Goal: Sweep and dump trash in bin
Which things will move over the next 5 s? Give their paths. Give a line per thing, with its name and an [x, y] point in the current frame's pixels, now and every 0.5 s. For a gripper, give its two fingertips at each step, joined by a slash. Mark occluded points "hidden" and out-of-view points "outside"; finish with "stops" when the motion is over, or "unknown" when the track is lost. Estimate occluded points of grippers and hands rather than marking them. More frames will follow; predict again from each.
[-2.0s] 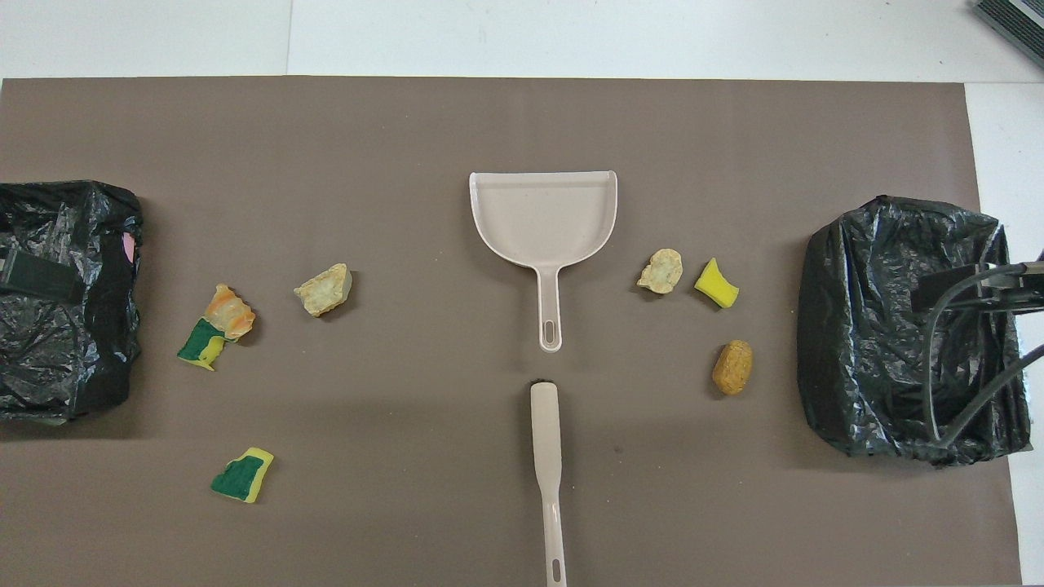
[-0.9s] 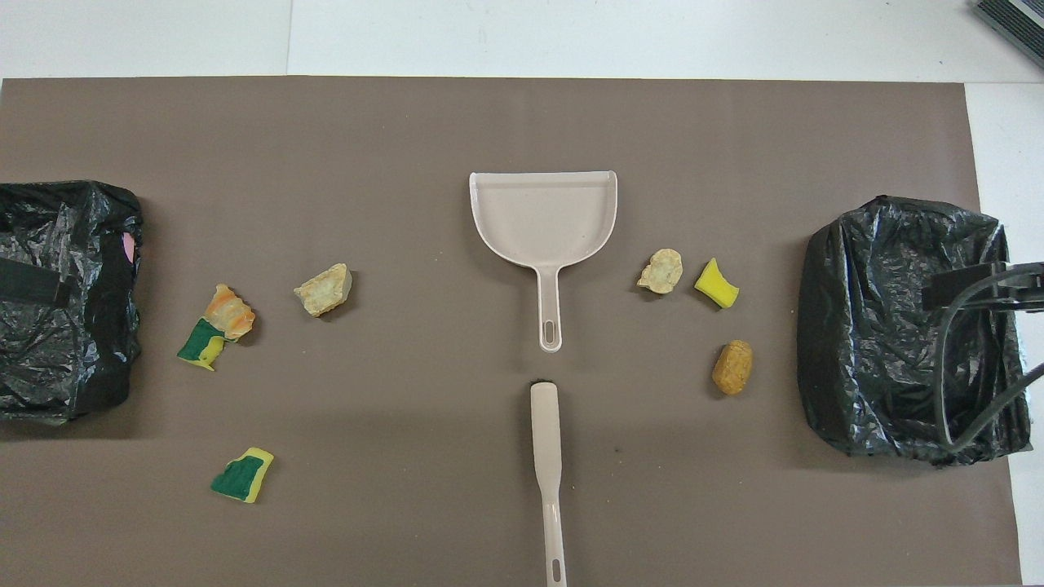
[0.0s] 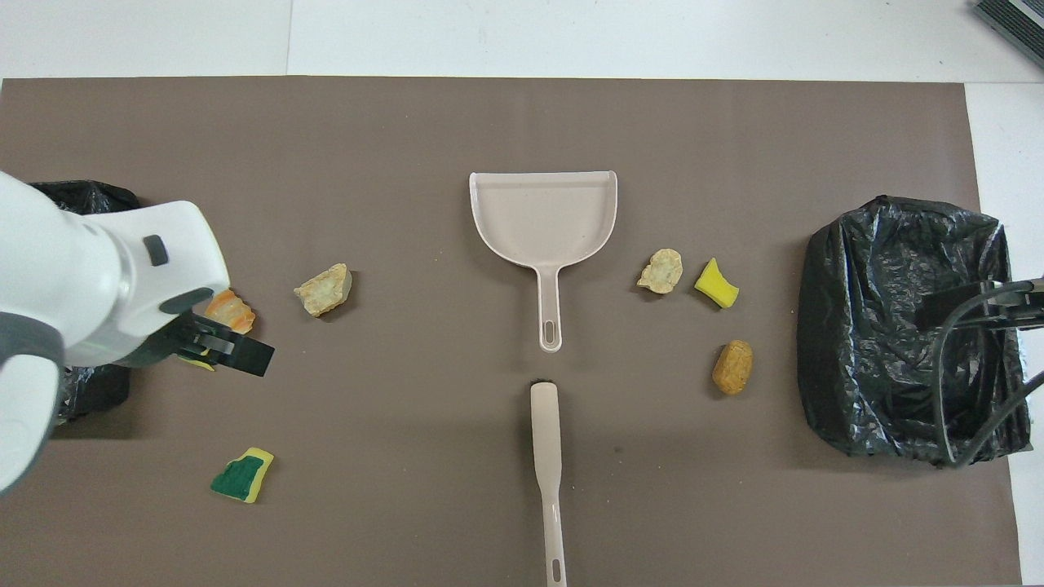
beige dustpan: [545, 233] [545, 233] [545, 233] [545, 233] [545, 233] [545, 233] [545, 233] [545, 234] [548, 230] [562, 214] [586, 198]
beige hand brush: [548, 481] [548, 481] [548, 481] [548, 481] [548, 481] [548, 481] [548, 481] [545, 482] [517, 487] [440, 481] [350, 423]
robot's left gripper: [252, 355]/[168, 328] [408, 395]/[331, 376] [493, 438]/[421, 424] [542, 477]/[475, 465] [579, 504]/[513, 495] [583, 526]/[519, 520] [580, 528]/[522, 525] [558, 530]/[540, 529] [519, 548]/[502, 547] [452, 543]/[433, 542] [359, 469]/[340, 471]
robot's right gripper: [1018, 317]/[924, 319] [1002, 295]/[912, 299] [919, 205]/[835, 216] [781, 201]/[705, 206] [659, 254]/[587, 253] [607, 294]/[542, 296] [592, 314]/[532, 317] [581, 322]/[530, 324] [568, 321]/[547, 322] [579, 304]/[557, 305] [651, 308]/[627, 316]

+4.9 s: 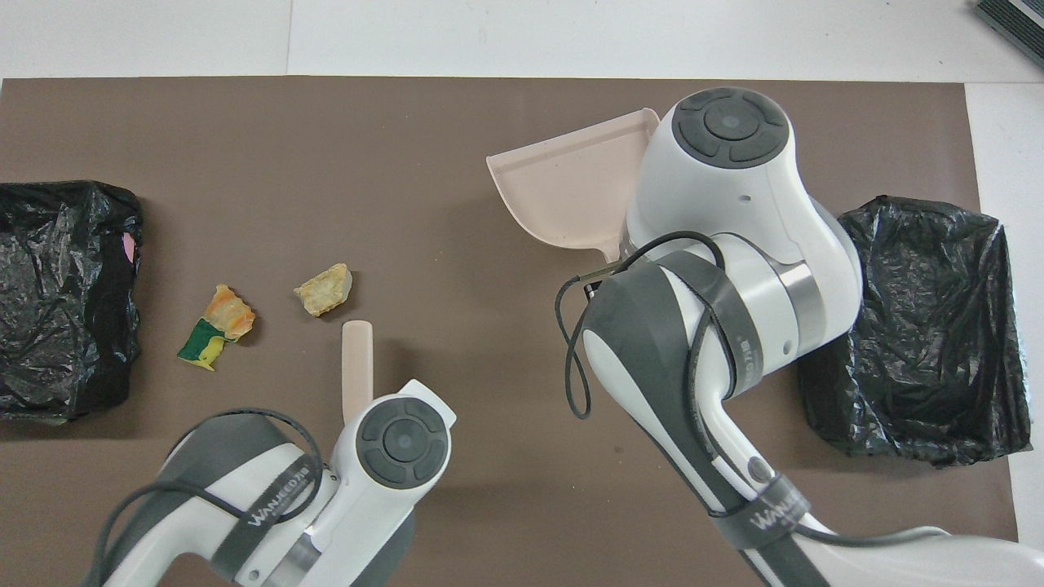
beige dustpan: [587, 194] [580, 229] [567, 244] [554, 268] [524, 298] [486, 326] [475, 337] [469, 339] [458, 342] stops
beige hand brush: [357, 427] [293, 389] [226, 355] [165, 338] [148, 362] [180, 361] [224, 349] [240, 342] [281, 341] [366, 364] [381, 383]
green and yellow sponge piece: [202, 344] [202, 344] hidden [202, 344] [202, 344] [220, 339] [263, 323] [280, 318] [325, 317] [411, 347] [433, 370]
orange-crusted bread piece: [230, 311] [230, 311] [230, 311] [230, 311] [230, 311] [234, 306] [266, 286] [283, 280] [337, 280] [427, 313] [454, 325]
pale yellowish bread chunk: [325, 289] [325, 289] [325, 289] [325, 289] [325, 289] [325, 289] [325, 289] [334, 289] [385, 299] [457, 309] [476, 311]
robot's left gripper: [373, 477]/[353, 479] [279, 419]/[258, 423] [202, 380]/[181, 385] [161, 399]/[140, 401] [156, 412]/[135, 414] [198, 405]/[179, 406] [246, 386]/[229, 386] [272, 385]/[256, 382] [302, 391]/[286, 384] [370, 410]/[354, 403] [380, 428]/[363, 422]
robot's right gripper: [644, 304]/[620, 311] [669, 334]/[648, 347] [679, 322]/[664, 340] [651, 341]/[640, 361] [629, 353]/[619, 373] [595, 364]/[587, 385] [583, 373]/[575, 394] [568, 382]/[559, 401] [562, 388]/[552, 406] stops

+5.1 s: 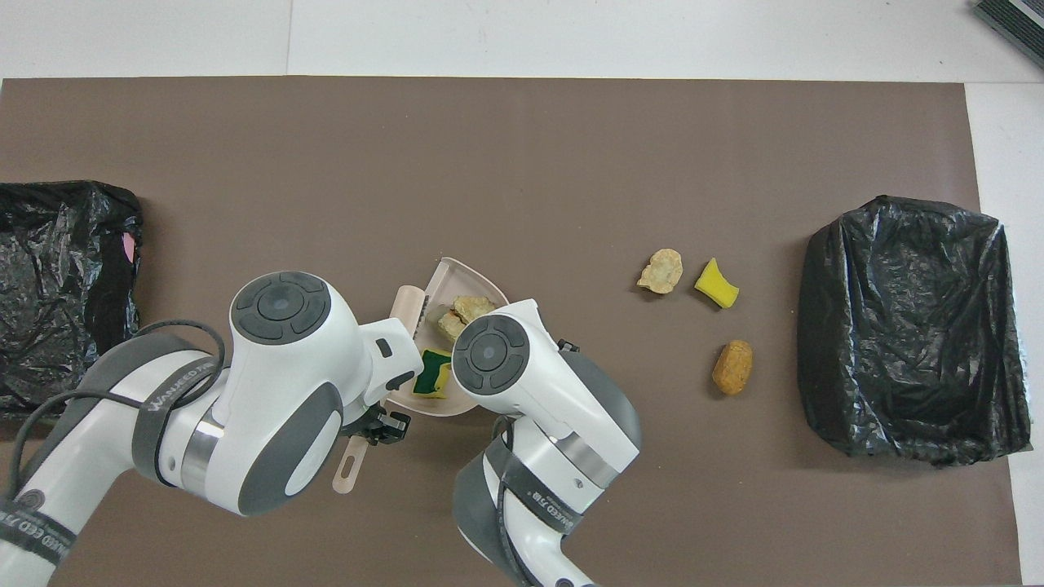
beige dustpan: [457, 342] [456, 345] [444, 360] [445, 397] [442, 443] [441, 447] [441, 448] [467, 455] stops
beige hand brush: [378, 386] [363, 396] [265, 453] [223, 514] [199, 529] [201, 530] [228, 512] [252, 482] [313, 465] [354, 468] [388, 466]
green and yellow sponge piece: [432, 373] [432, 378] [431, 394] [437, 435] [434, 478] [431, 481] [423, 479] [447, 482] [450, 481] [450, 481] hidden
green and yellow sponge piece: hidden hidden hidden [243, 476] [243, 476] [243, 476] [264, 468] [287, 452] [351, 427] [393, 434] [422, 442]
orange-crusted bread piece: [455, 326] [445, 327] [436, 342] [440, 378] [433, 424] [432, 429] [429, 432] [452, 438] [457, 437] stops
pale yellowish bread chunk: [476, 311] [472, 312] [462, 324] [465, 355] [453, 399] [452, 404] [452, 410] [473, 415] stops
robot's left gripper: [375, 433]/[358, 428] [346, 446]/[327, 447] [281, 501]/[260, 509] [252, 555]/[232, 568] [236, 581]/outside [240, 578]/outside [250, 549]/[231, 557] [281, 518]/[263, 525] [329, 509]/[310, 512] [365, 517]/[347, 518] [396, 524]/[378, 524]
robot's right gripper: [562, 387]/[552, 406] [560, 386]/[552, 405] [561, 384]/[556, 405] [575, 417]/[570, 440] [565, 437]/[564, 460] [550, 469]/[544, 491] [565, 467]/[559, 490] [578, 470]/[573, 493] stops

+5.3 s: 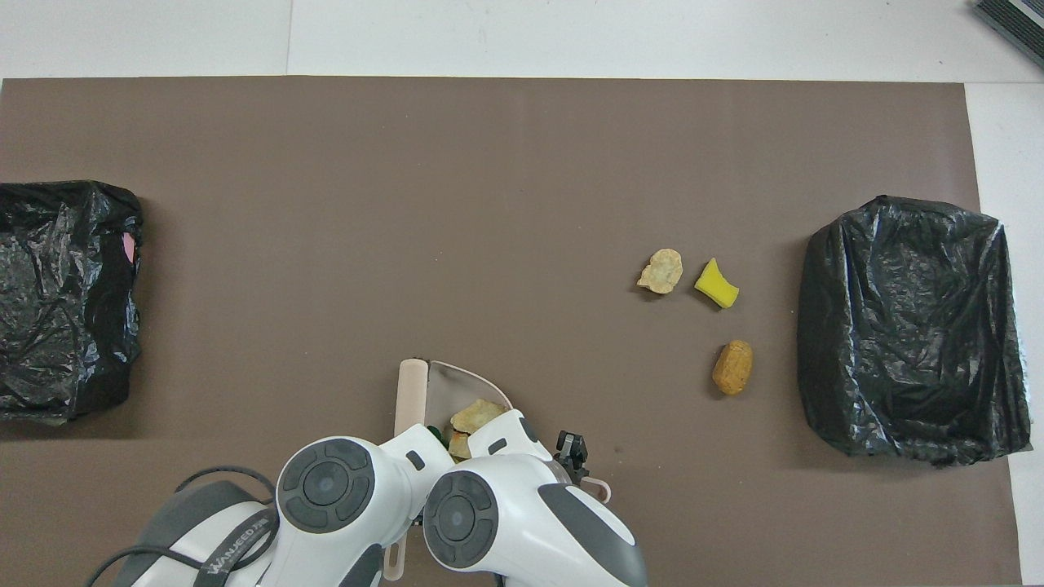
beige dustpan: [470, 452] [470, 452] [472, 448] [479, 438] [506, 424] [562, 396] [687, 343] [834, 315] [917, 315] [996, 316] [1042, 321]
beige hand brush: [405, 465] [407, 454] [396, 440] [384, 438] [380, 442] [388, 454] [423, 483] [459, 507] stops
green and yellow sponge piece: hidden hidden hidden [462, 476] [487, 470] [539, 447] [653, 399] [792, 369] [868, 367] [939, 367] [965, 371]
green and yellow sponge piece: [437, 447] hidden [433, 458] [438, 450] [467, 438] [521, 411] [640, 357] [787, 326] [857, 324] [894, 323] [911, 325]
orange-crusted bread piece: [463, 444] [467, 447] [469, 446] [479, 438] [513, 427] [571, 402] [692, 351] [839, 324] [914, 324] [969, 326] [981, 332]
pale yellowish bread chunk: [478, 419] [480, 422] [481, 420] [489, 412] [522, 399] [581, 371] [707, 322] [854, 297] [929, 298] [983, 298] [998, 304]
robot's left gripper: [409, 514]/[391, 513] [415, 502]/[396, 501] [401, 486]/[382, 485] [394, 488]/[375, 488] [388, 486]/[369, 487] [402, 504]/[383, 505] [434, 535]/[415, 536] [473, 559]/[455, 561] [469, 564]/[451, 566] [474, 565]/[450, 566] [496, 532]/[432, 533]
robot's right gripper: [580, 471]/[575, 493] [580, 470]/[576, 493] [583, 469]/[577, 491] [586, 464]/[581, 486] [631, 447]/[626, 471] [687, 426]/[682, 451] [837, 371]/[831, 397] [1003, 368]/[997, 393] outside outside outside

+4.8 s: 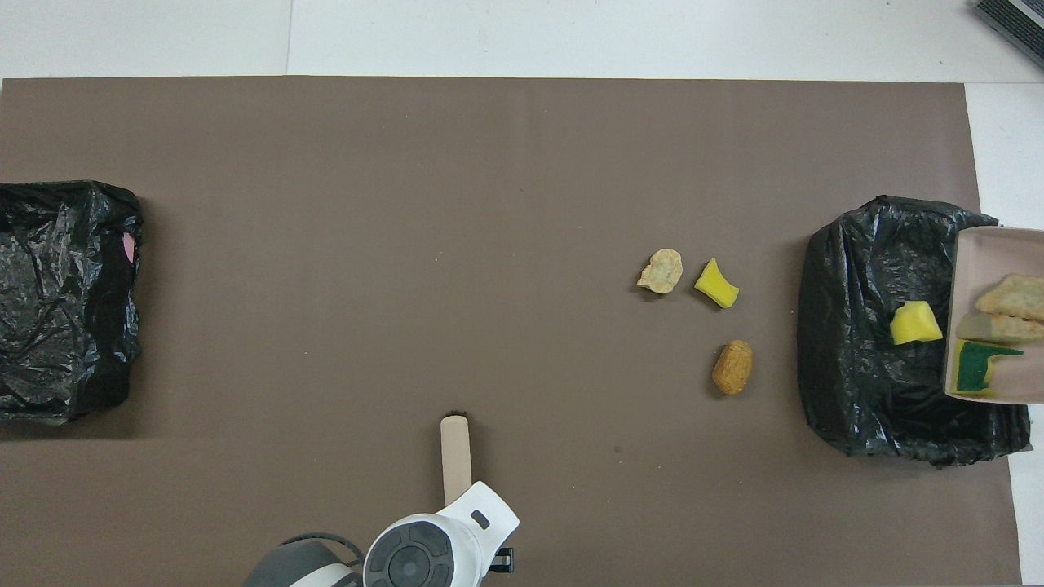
beige dustpan: [1041, 316] [1042, 326] [1042, 320] [1042, 312] [1028, 308] [933, 295] [762, 270] [675, 253] [589, 224] [538, 215] [484, 217]
green and yellow sponge piece: [979, 367] [947, 375] [939, 376] [938, 375] [938, 375] hidden hidden hidden [938, 375] stops
orange-crusted bread piece: [1000, 328] [956, 338] [943, 337] [944, 336] hidden hidden hidden hidden [945, 336] stops
pale yellowish bread chunk: [1015, 298] [975, 310] [959, 302] [959, 290] hidden hidden hidden [959, 287] stops
robot's left gripper: [490, 557]/[440, 558] [464, 476]/[396, 477] [361, 378]/[286, 376] [224, 333]/[144, 324] [93, 322]/[3, 307] [87, 322]/outside stops
robot's right gripper: outside outside outside outside outside outside [905, 356]/[885, 378] [746, 352]/[723, 366] [618, 328]/[593, 332] [525, 315]/[503, 315] [474, 327]/[452, 328]

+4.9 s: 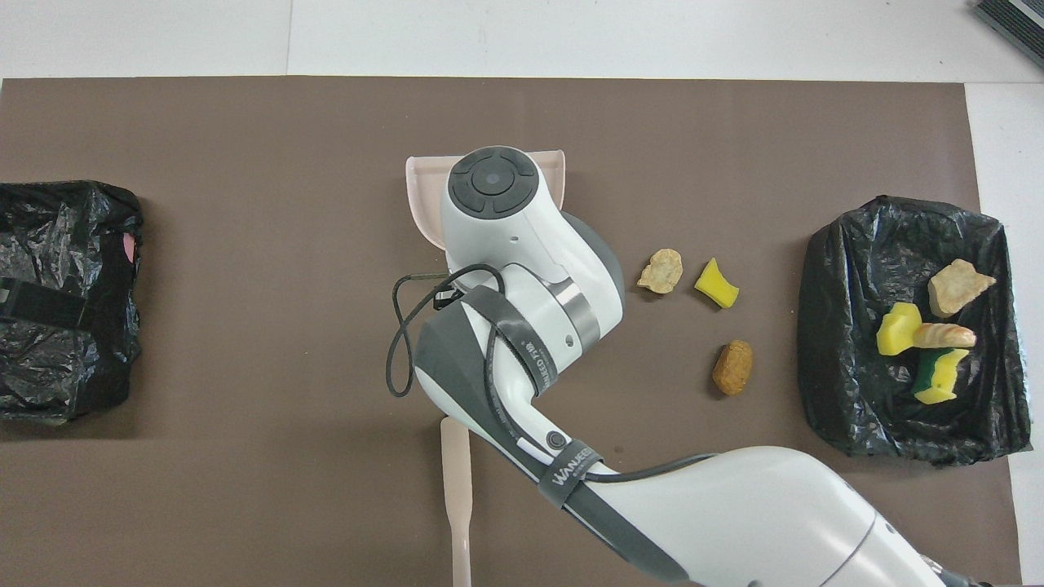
beige dustpan: [486, 215] [468, 233] [465, 241] stops
robot's left gripper: [82, 318]/outside [82, 323]/outside [83, 324]/outside [85, 304]/outside [85, 301]/outside [133, 284]/[38, 267] [305, 274]/[223, 260] [422, 276]/[353, 268] [479, 283]/[415, 282] [483, 290]/[423, 291] [472, 288]/[436, 289]
robot's right gripper: [476, 326]/[454, 327] [474, 333]/[453, 333] [477, 331]/[446, 331] [491, 330]/[425, 331] [497, 400]/[424, 407] [501, 508]/[430, 519] [503, 567]/[439, 577] [507, 569]/[446, 578] [493, 570]/[451, 577] [481, 571]/[463, 574] [497, 576]/[478, 578]

